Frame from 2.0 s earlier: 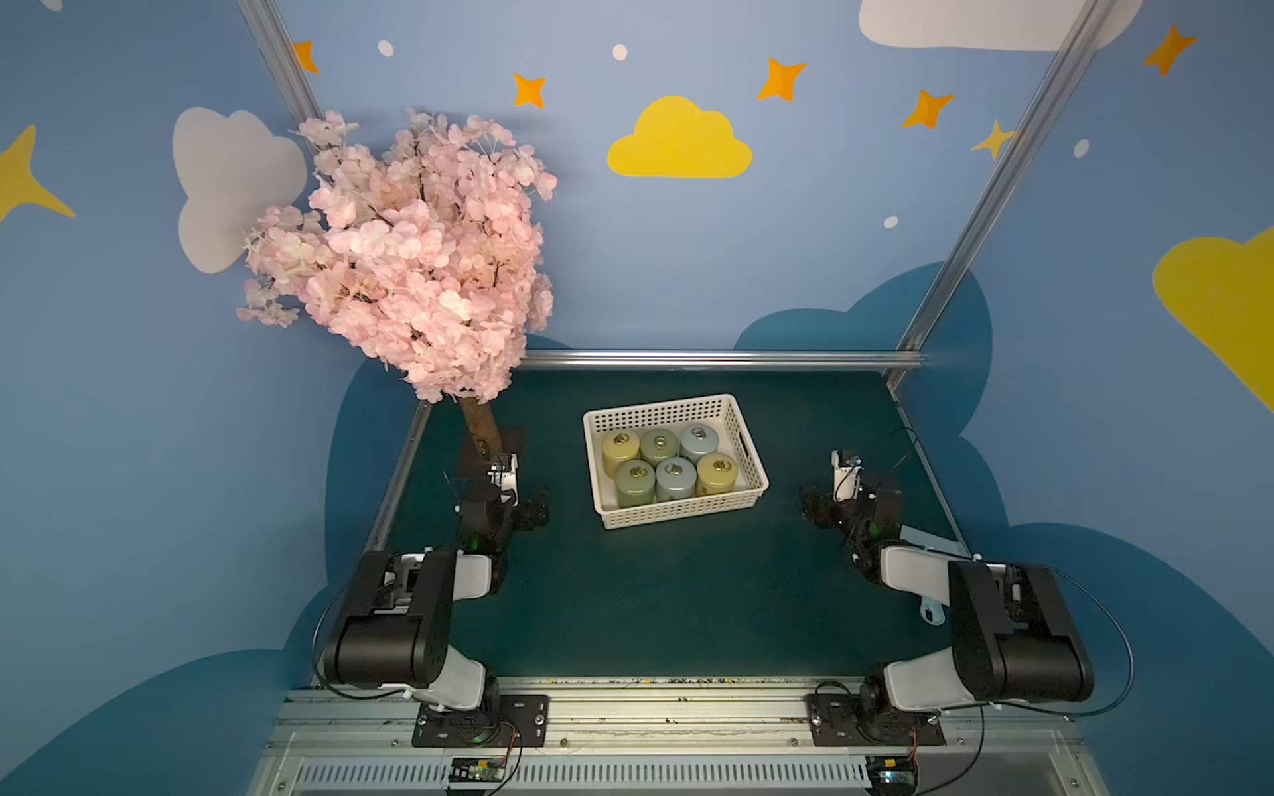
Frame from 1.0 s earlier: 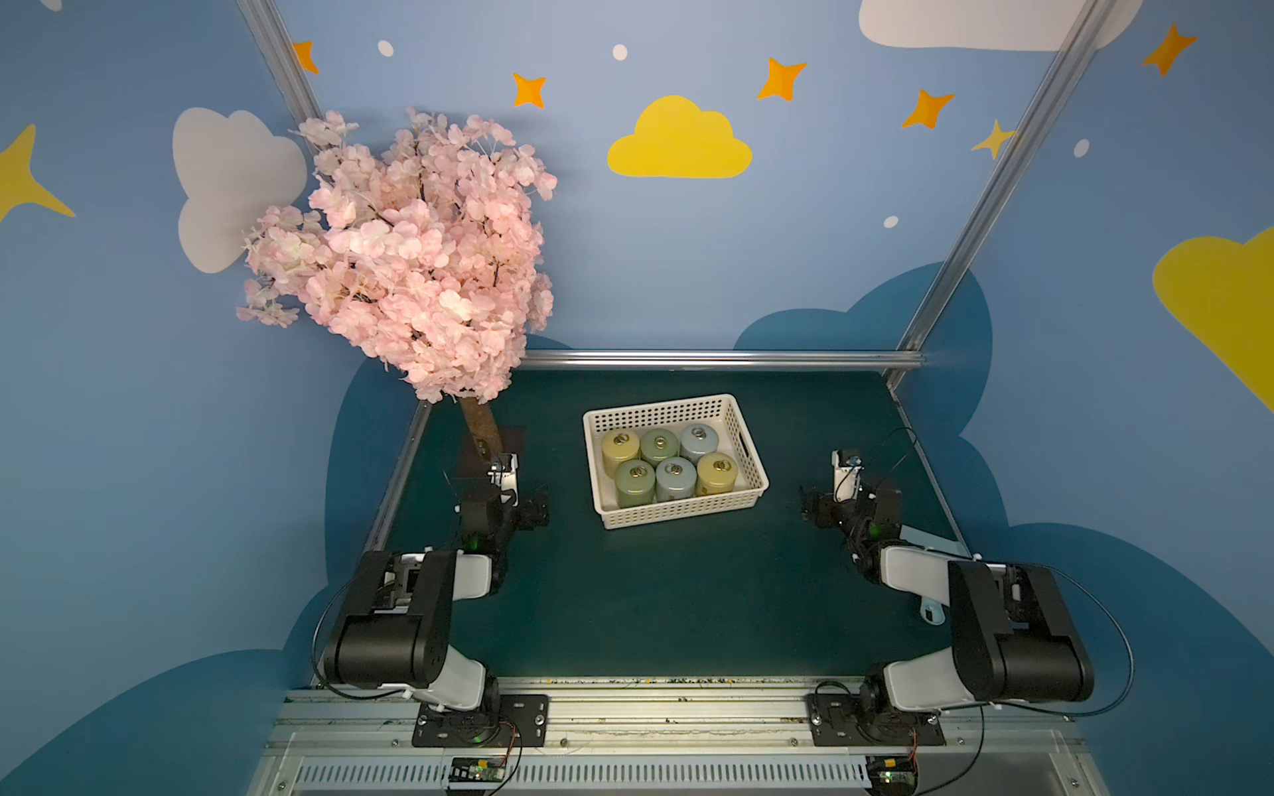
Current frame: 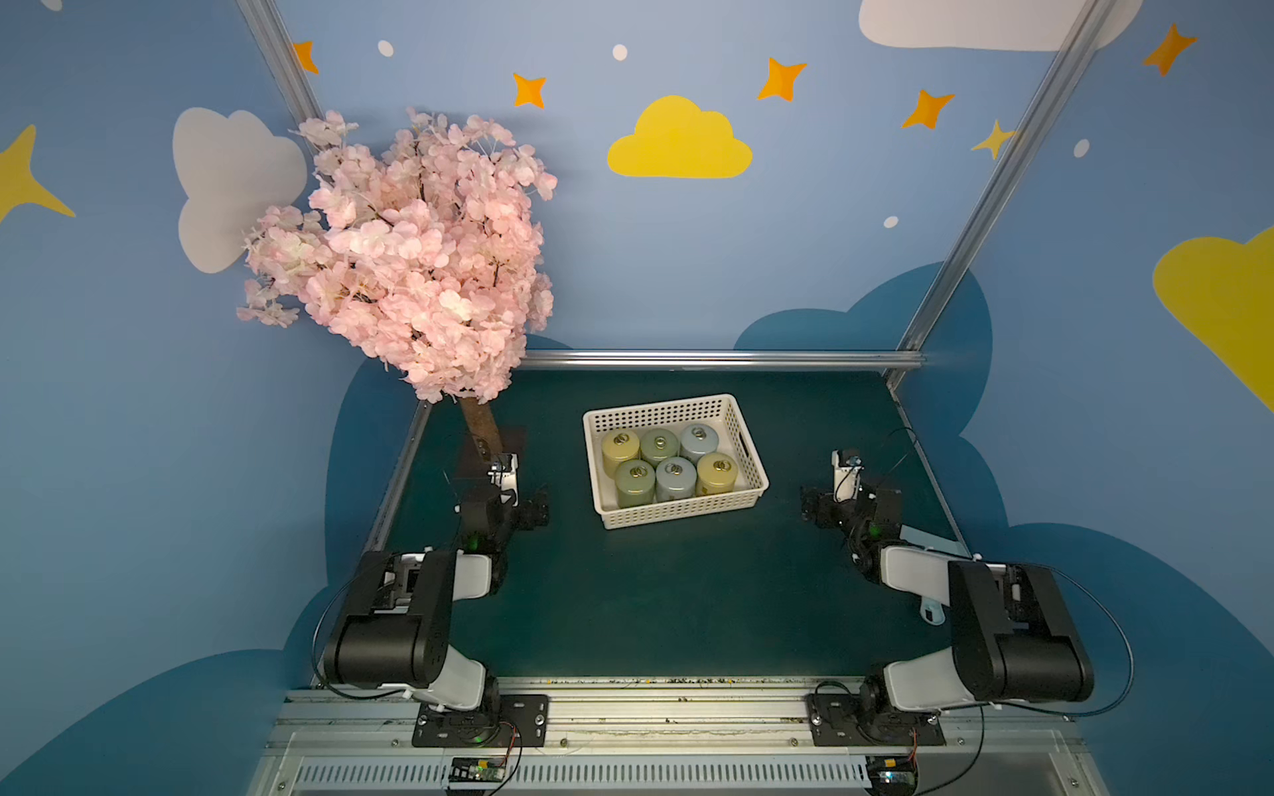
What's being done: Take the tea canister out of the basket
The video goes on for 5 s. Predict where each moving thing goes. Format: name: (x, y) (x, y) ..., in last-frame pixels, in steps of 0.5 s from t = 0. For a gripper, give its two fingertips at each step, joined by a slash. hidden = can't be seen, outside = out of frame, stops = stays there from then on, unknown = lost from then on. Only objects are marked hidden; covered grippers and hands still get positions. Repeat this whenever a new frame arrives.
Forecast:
robot's left gripper: (503, 487)/(548, 488) (504, 487)/(548, 488) (492, 482)/(539, 481) (457, 478)/(504, 457) (511, 493)/(553, 481) (550, 500)/(589, 497) stops
robot's right gripper: (802, 488)/(846, 484) (803, 487)/(847, 484) (807, 476)/(852, 475) (825, 457)/(872, 464) (770, 449)/(810, 446) (721, 466)/(759, 457) (716, 465)/(754, 453) (708, 476)/(745, 460) (703, 481)/(738, 463) stops

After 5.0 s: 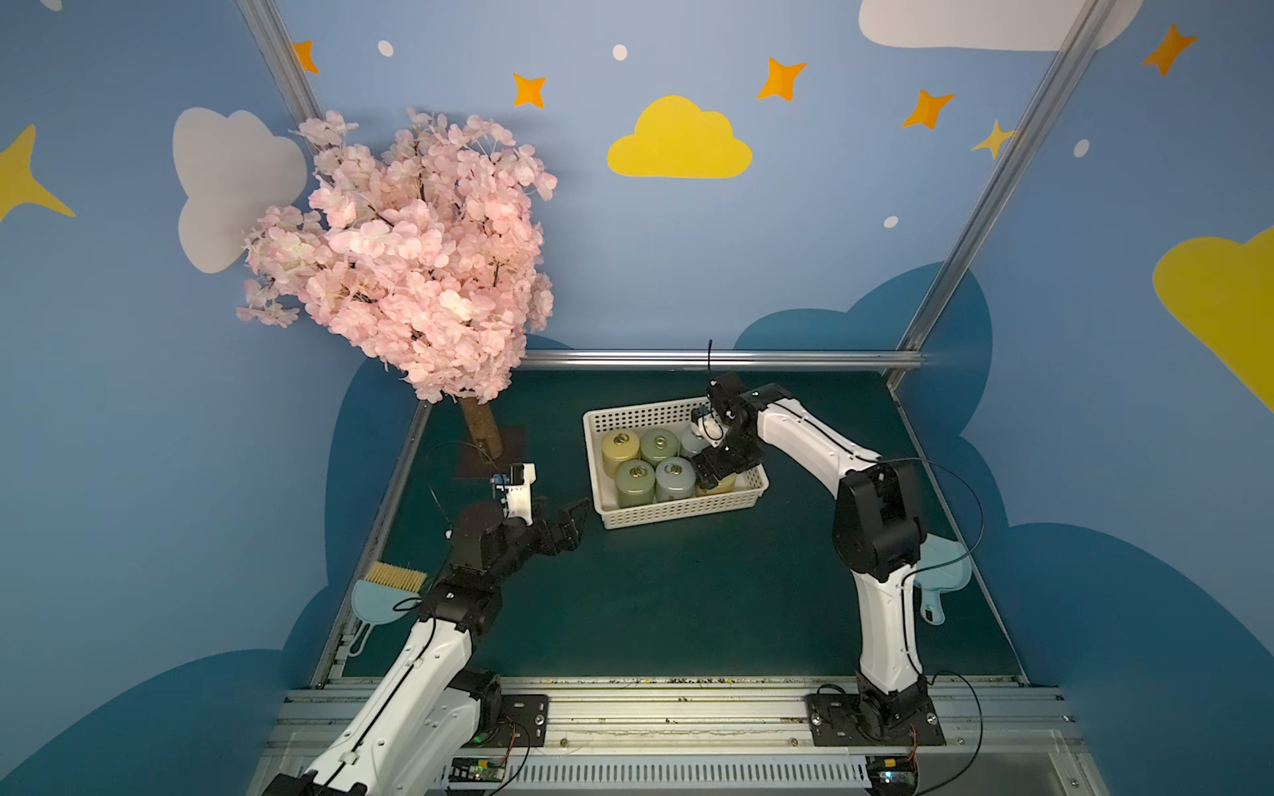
yellow tea canister: (717, 474) (717, 474) (719, 472) (726, 466) (725, 469) (723, 511) (712, 562) (696, 598) (690, 619) stops
robot's right gripper: (701, 484)/(733, 468) (703, 484)/(732, 468) (705, 483)/(735, 467) (712, 470)/(744, 453) (710, 470)/(743, 451) (711, 510)/(746, 488) (700, 577)/(734, 549) (681, 613)/(715, 583) (669, 639)/(703, 607) stops

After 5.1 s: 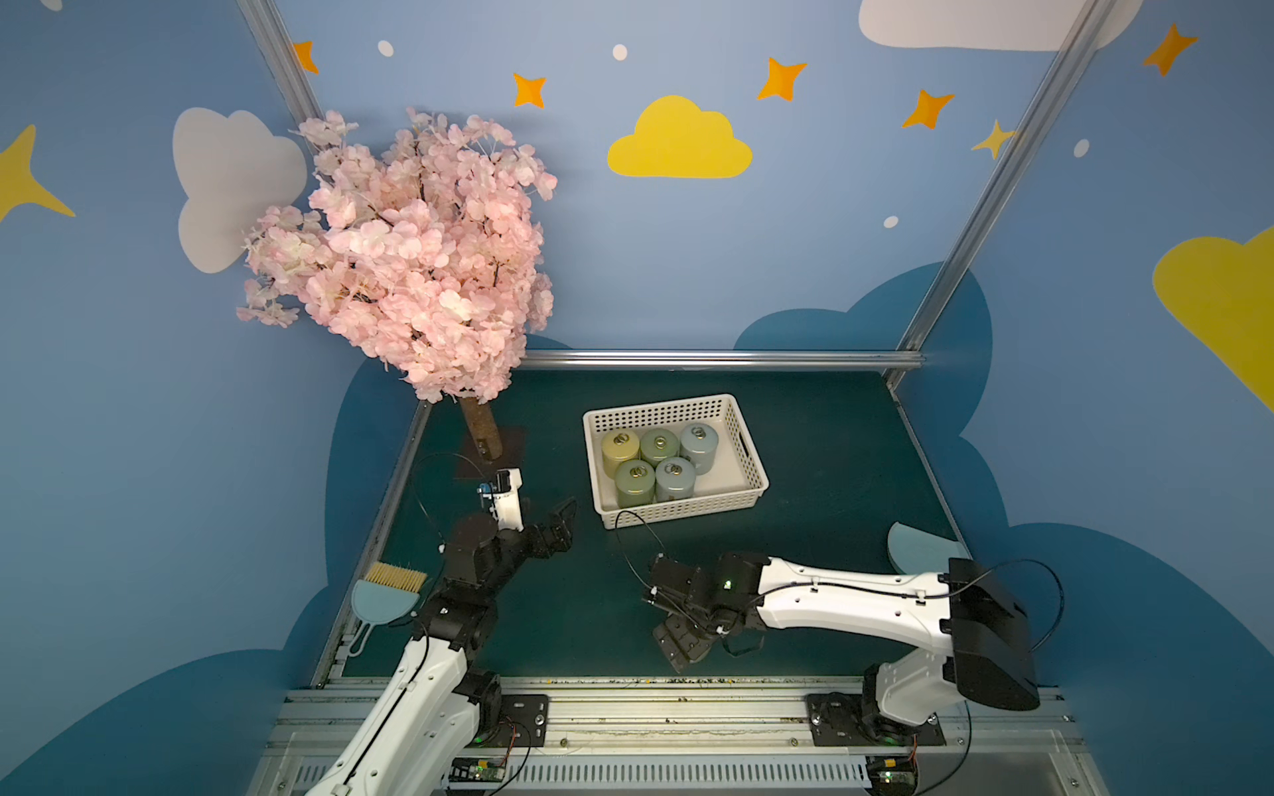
robot's right gripper: (670, 648)/(711, 613) (670, 626)/(712, 593) (690, 564)/(734, 539) (704, 523)/(746, 504) (676, 499)/(715, 478) (666, 489)/(704, 469) (662, 485)/(698, 465) stops

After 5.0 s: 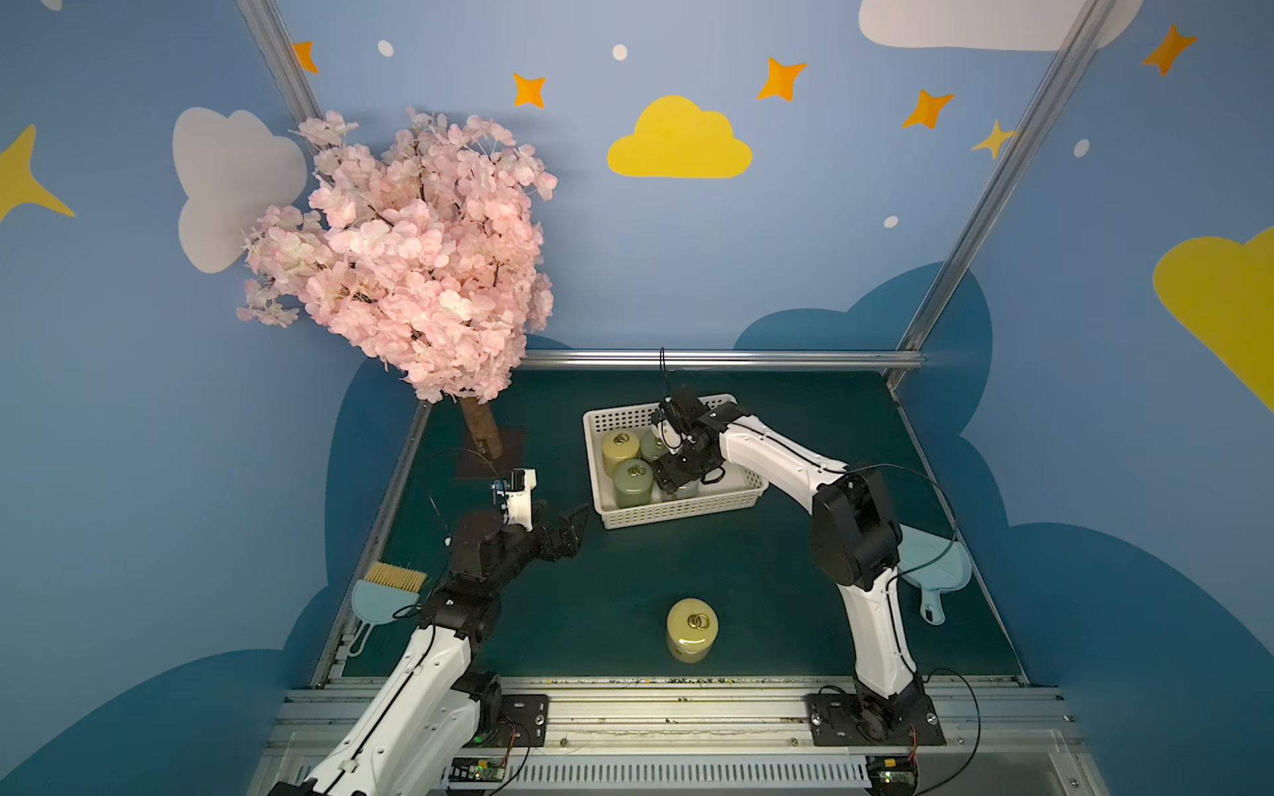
light blue tea canister: (679, 480) (685, 480) (689, 476) (693, 472) (705, 484) (724, 511) (741, 547) (748, 580) (751, 606) (751, 622) (751, 626)
robot's right gripper: (663, 483)/(693, 467) (668, 485)/(698, 468) (672, 474)/(703, 456) (675, 468)/(707, 449) (683, 474)/(717, 454) (706, 507)/(742, 486) (726, 543)/(763, 523) (734, 579)/(772, 559) (734, 603)/(771, 584) (734, 619)/(773, 602) (730, 624)/(769, 608)

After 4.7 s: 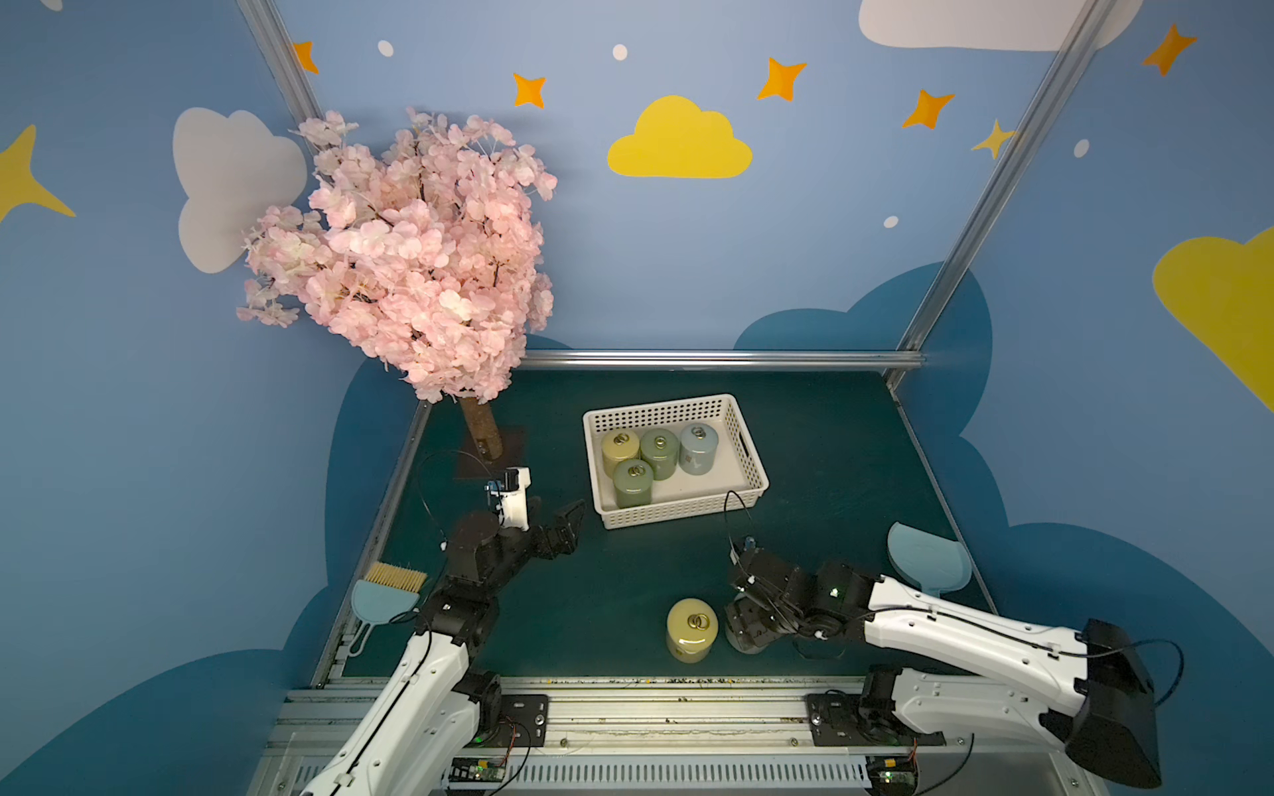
robot's left gripper: (544, 503)/(585, 506) (544, 503)/(585, 506) (544, 503)/(585, 506) (544, 503)/(585, 506) (546, 506)/(587, 507) (561, 493)/(603, 493) (589, 485)/(634, 486) (600, 481)/(645, 486) (610, 476)/(654, 483) stops
robot's right gripper: (732, 621)/(771, 604) (730, 627)/(769, 610) (730, 628)/(771, 612) (725, 626)/(772, 608) (730, 597)/(779, 581) (750, 555)/(798, 545) (751, 542)/(796, 528) stops

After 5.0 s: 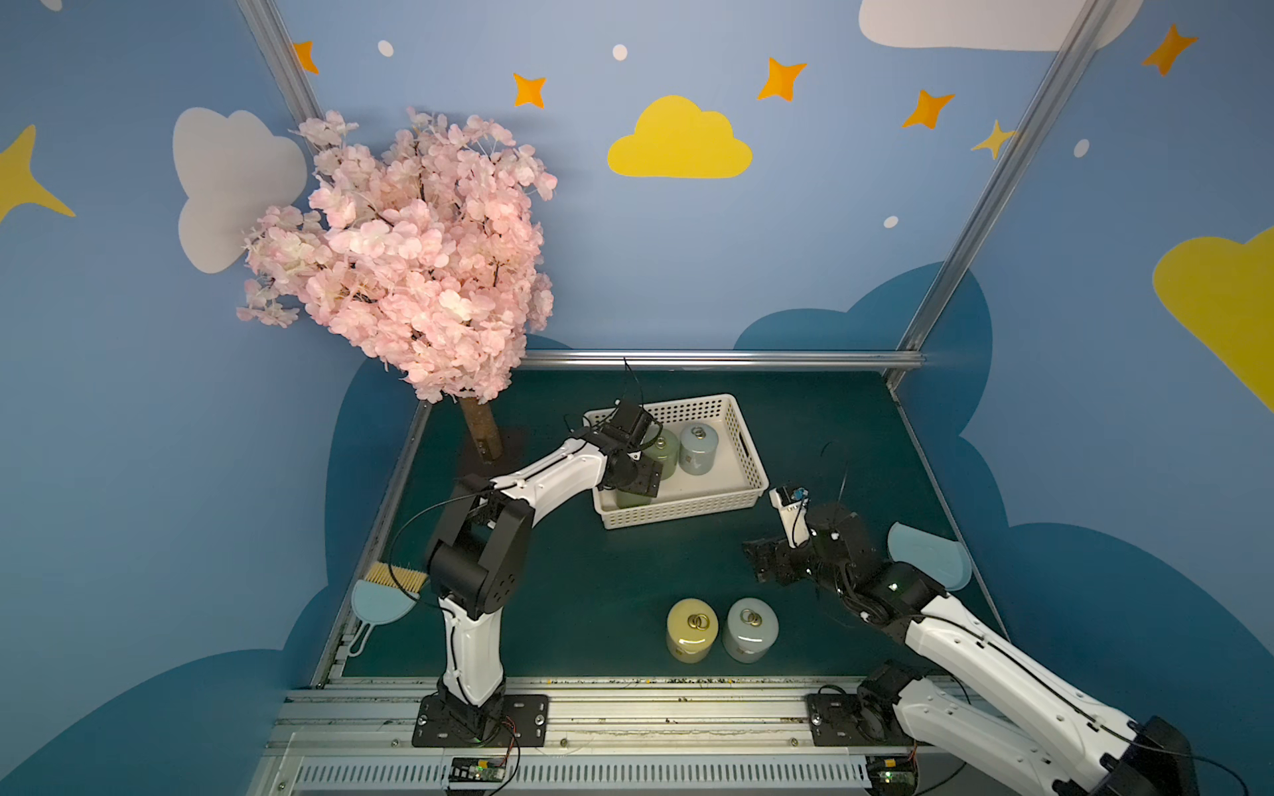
green tea canister: (633, 484) (632, 484) (630, 483) (629, 482) (629, 516) (624, 551) (627, 585) (631, 618) (633, 624) stops
robot's left gripper: (615, 479)/(653, 485) (616, 479)/(653, 485) (614, 471)/(651, 478) (610, 468)/(648, 477) (613, 501)/(653, 515) (604, 536)/(644, 552) (608, 569)/(648, 590) (607, 595)/(647, 616) (610, 602)/(650, 622) (612, 609)/(652, 628) (613, 613)/(654, 632)

